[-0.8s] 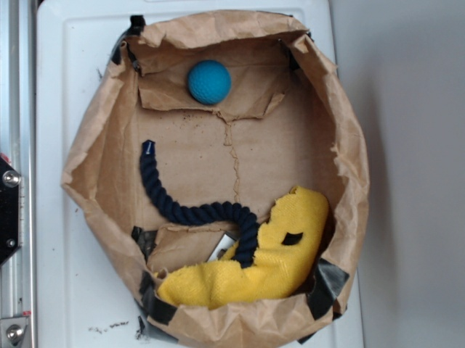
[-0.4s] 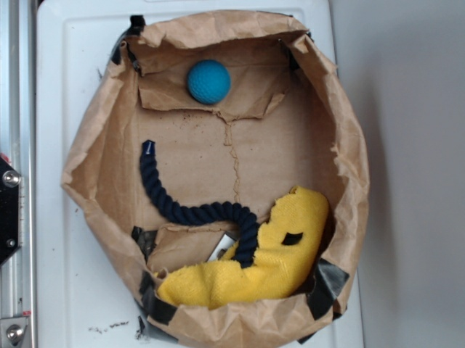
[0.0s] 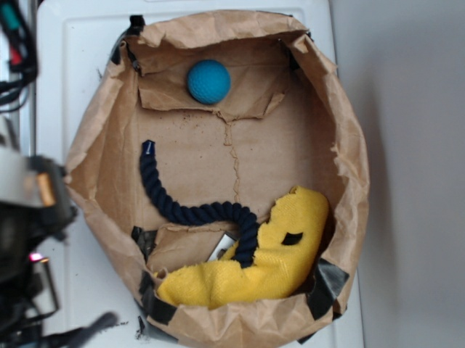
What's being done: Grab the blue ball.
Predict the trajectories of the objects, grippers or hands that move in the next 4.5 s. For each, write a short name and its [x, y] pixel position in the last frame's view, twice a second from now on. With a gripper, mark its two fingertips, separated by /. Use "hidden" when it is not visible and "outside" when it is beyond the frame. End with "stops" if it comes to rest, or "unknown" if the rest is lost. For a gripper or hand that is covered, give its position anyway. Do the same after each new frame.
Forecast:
blue ball: [209, 82] [209, 82] [209, 82] hidden hidden hidden hidden hidden hidden [177, 144]
black robot gripper: [11, 217]/[33, 286] [123, 166]/[160, 229] [203, 94]/[236, 149] [202, 76]/[234, 127] [200, 58]/[232, 105] [195, 60]/[229, 106] [191, 65]/[225, 103] [188, 74]/[221, 104] [181, 83]/[216, 114] [161, 119]/[203, 152]

